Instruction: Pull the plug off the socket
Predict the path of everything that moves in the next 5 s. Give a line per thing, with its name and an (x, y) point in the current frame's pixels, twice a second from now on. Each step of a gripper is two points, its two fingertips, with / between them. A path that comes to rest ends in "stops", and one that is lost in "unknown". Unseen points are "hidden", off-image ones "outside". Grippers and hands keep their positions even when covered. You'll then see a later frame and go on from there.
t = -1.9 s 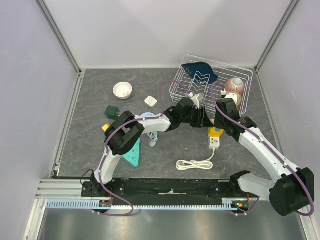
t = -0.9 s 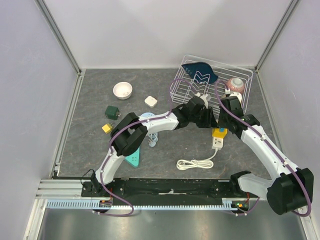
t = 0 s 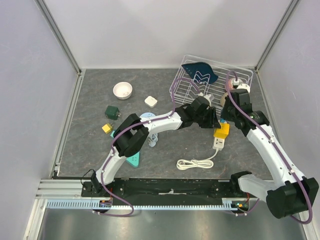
blue square plug: (224, 119) (228, 119) (216, 117) (193, 120) (185, 128) (185, 128) (185, 127) hidden hidden hidden hidden
robot's left gripper: (215, 128)/(220, 128) (213, 128)/(219, 128) (188, 108)/(201, 108) (153, 119)/(168, 119) (148, 122)/(163, 123) (159, 125)/(173, 128) (179, 135)/(189, 138) (207, 143)/(207, 143) (218, 140)/(218, 140) (220, 144)/(220, 144) (222, 144)/(222, 144)
robot's right gripper: (223, 113)/(226, 113) (229, 112)/(232, 113) (216, 115)/(218, 115) (192, 118)/(194, 118) (183, 123)/(190, 125) (206, 107)/(220, 111) (216, 120)/(232, 123) (218, 126)/(229, 128) stops

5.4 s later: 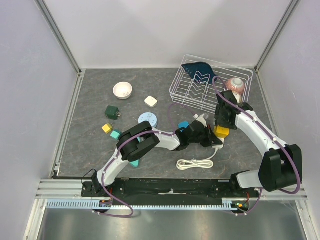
robot's left gripper: (222, 144)/(222, 144) (222, 143)/(222, 143) (221, 143)/(221, 143) (221, 143)/(221, 143) (221, 143)/(221, 143) (222, 143)/(222, 143) (221, 143)/(221, 143) (222, 143)/(222, 143) (223, 143)/(223, 143) (220, 147)/(220, 147) (211, 150)/(211, 150)

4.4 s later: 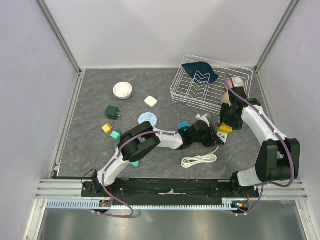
yellow cube adapter: (226, 127) (225, 127) (223, 130) (222, 132) (222, 134) stops
white power strip: (224, 130) (223, 131) (221, 134) (219, 136) (219, 137) stops
robot's left gripper: (222, 144)/(222, 144) (214, 149)/(214, 149) (207, 151)/(213, 151) (217, 149)/(217, 149) (220, 147)/(220, 147) (223, 146)/(223, 146) (223, 146)/(223, 146) (210, 150)/(218, 150) (206, 151)/(214, 151) (212, 150)/(215, 150) (215, 151)/(217, 150)
robot's right gripper: (220, 126)/(231, 129) (219, 126)/(230, 129) (218, 130)/(229, 133) (216, 134)/(226, 137) (215, 135)/(226, 137) (217, 133)/(229, 135) (217, 132)/(228, 135) (215, 135)/(226, 137) (213, 134)/(224, 136) (212, 133)/(223, 135) (214, 134)/(225, 136)

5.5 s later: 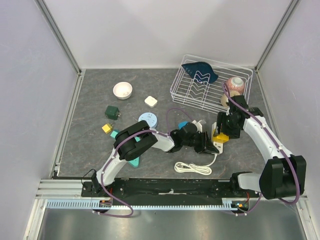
yellow cube adapter: (221, 136) (222, 136) (224, 137) (225, 137) (225, 137) (225, 137) (226, 136) (226, 135) (228, 133) (231, 130) (231, 130)
robot's right gripper: (215, 135)/(226, 138) (214, 135)/(225, 137) (217, 133)/(228, 136) (218, 137)/(229, 140) (218, 134)/(229, 136) (217, 139)/(229, 141) (215, 135)/(227, 137) (219, 134)/(230, 138) (221, 133)/(232, 137) (226, 129)/(238, 133) (225, 129)/(237, 133)

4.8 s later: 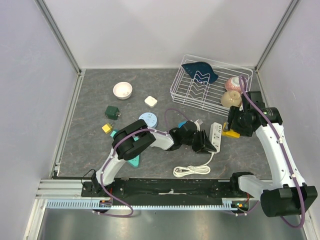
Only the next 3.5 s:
yellow cube adapter: (231, 130) (231, 128) (221, 120) (196, 138) (173, 147) (173, 146) (178, 145) (178, 145)
robot's left gripper: (212, 152)/(215, 151) (209, 153)/(217, 151) (189, 133)/(200, 129) (150, 120)/(164, 117) (129, 128)/(143, 129) (127, 127)/(141, 130) (127, 130)/(141, 134) (130, 131)/(142, 137)
robot's right gripper: (225, 130)/(237, 134) (225, 128)/(237, 131) (215, 120)/(226, 123) (188, 142)/(197, 144) (168, 148)/(177, 150) (168, 144)/(182, 145) (192, 130)/(209, 131) (210, 130)/(226, 132)

